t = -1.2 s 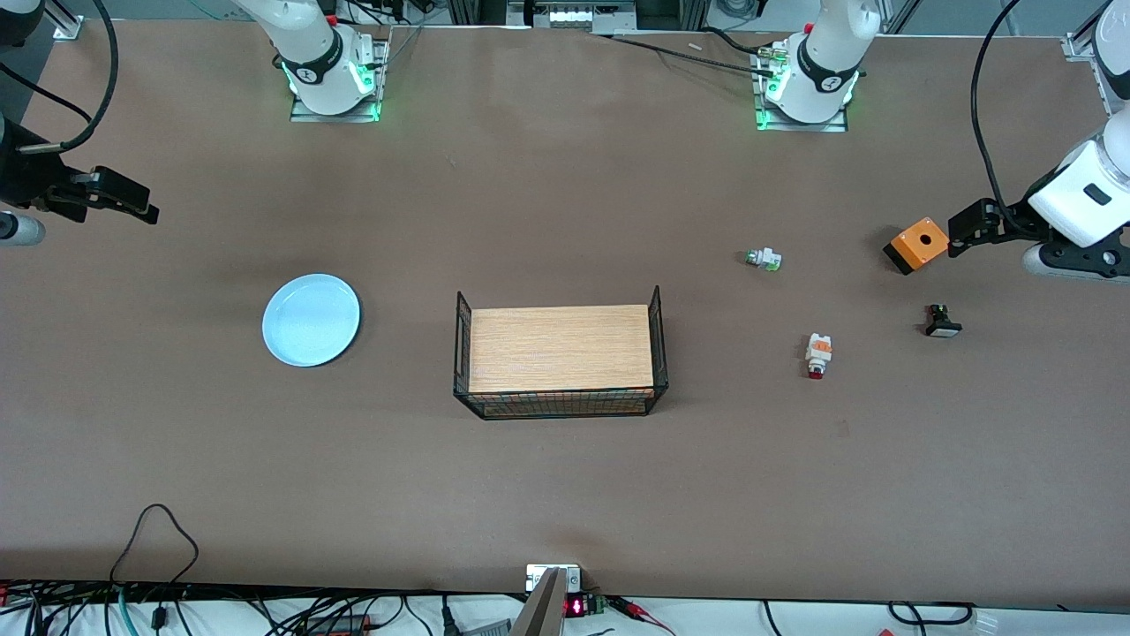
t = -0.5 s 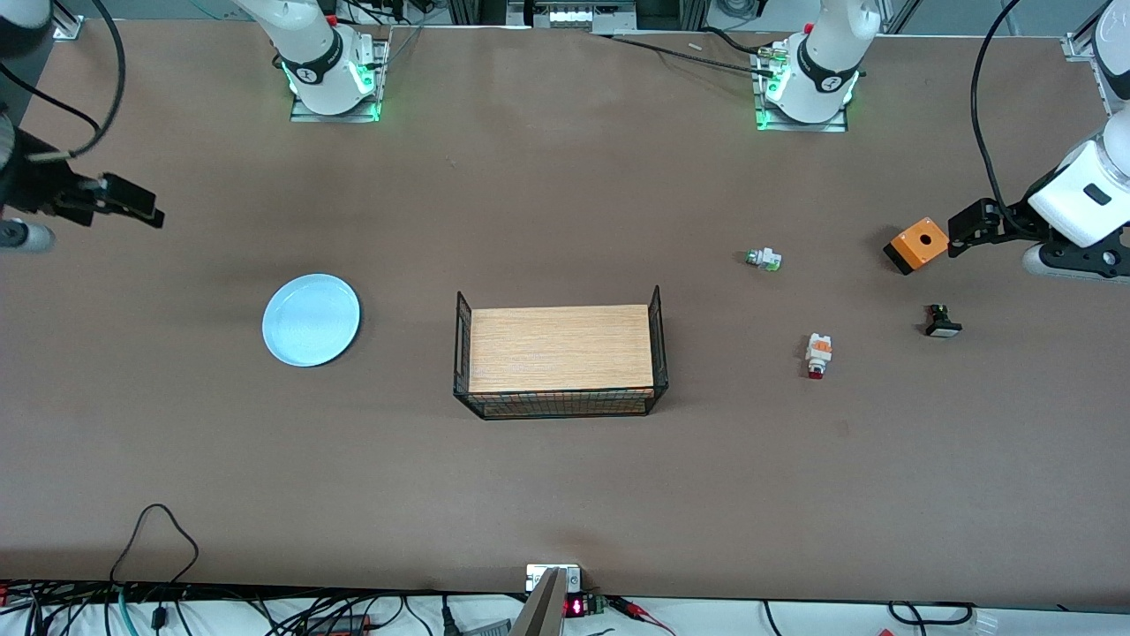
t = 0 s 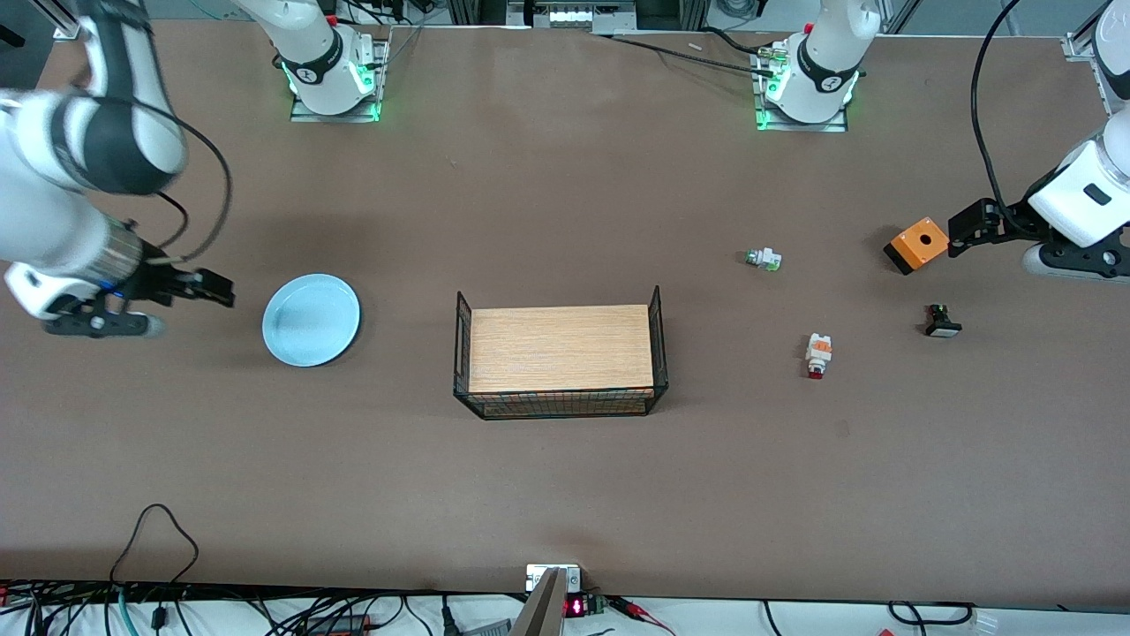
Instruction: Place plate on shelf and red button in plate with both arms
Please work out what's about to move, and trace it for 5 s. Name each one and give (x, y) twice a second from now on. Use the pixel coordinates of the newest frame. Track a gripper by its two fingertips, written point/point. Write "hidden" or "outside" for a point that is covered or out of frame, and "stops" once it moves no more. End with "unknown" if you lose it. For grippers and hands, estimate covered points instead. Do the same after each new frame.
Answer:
light blue plate: (311, 320) (311, 320) (309, 318) (311, 315) (341, 308) (401, 294) (460, 280) (515, 296) (541, 326) (552, 336) (558, 336)
robot's left gripper: (953, 252)/(1024, 259) (953, 252)/(1024, 259) (953, 252)/(1024, 259) (952, 252)/(1024, 259) (952, 252)/(1024, 259) (952, 252)/(1024, 259) (952, 252)/(1024, 259) (952, 251)/(1024, 259) (953, 252)/(1025, 259) (945, 247)/(1014, 255) (896, 295)/(957, 304)
robot's right gripper: (173, 301)/(229, 302) (223, 317)/(270, 319) (246, 313)/(271, 314) (266, 314)/(269, 314) (254, 301)/(255, 301) (283, 263)/(284, 263) (392, 231)/(393, 232) (478, 256)/(480, 257) (502, 282)/(504, 283) (506, 303)/(508, 305) (465, 278)/(492, 302)

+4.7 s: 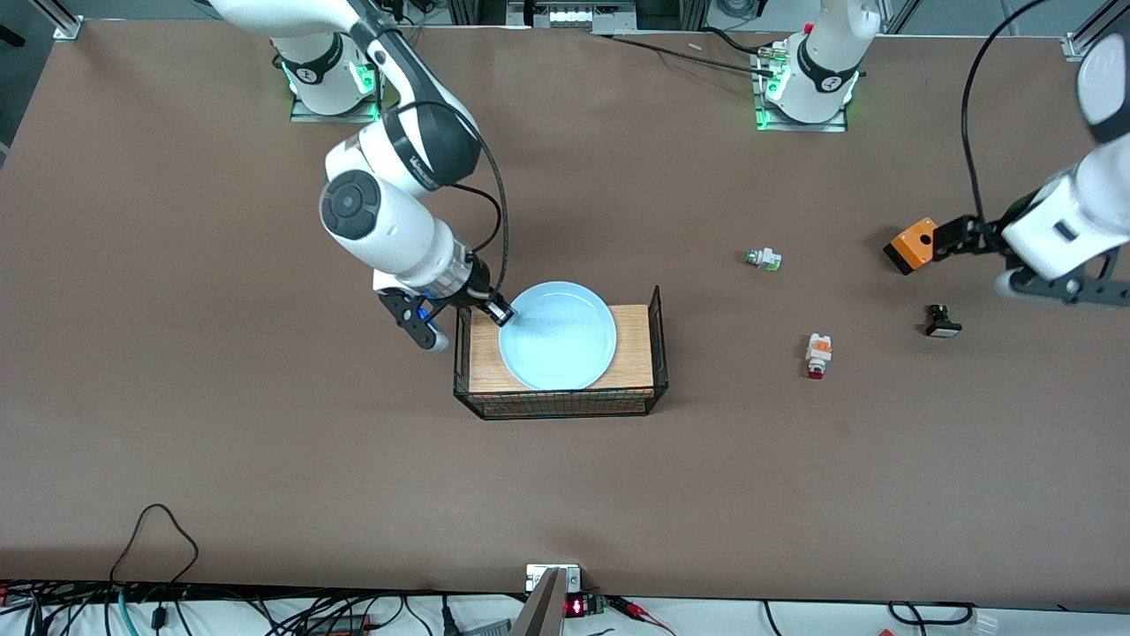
red button with white body: (817, 355) (817, 355) (817, 355) hidden hidden (734, 331) (579, 323) (563, 336) stops
robot's left gripper: (935, 257)/(1002, 265) (856, 331)/(912, 342) (799, 353)/(845, 367) (796, 351)/(829, 361) (806, 356)/(827, 363) (718, 314)/(743, 322) (561, 323)/(584, 331) (545, 331)/(578, 343) (624, 300)/(683, 312) (801, 266)/(874, 269) (938, 247)/(1010, 255)
robot's right gripper: (499, 304)/(510, 315) (393, 259)/(440, 284) (197, 274)/(258, 284) (91, 248)/(160, 249) (94, 225)/(161, 225) (94, 209)/(161, 210) stops

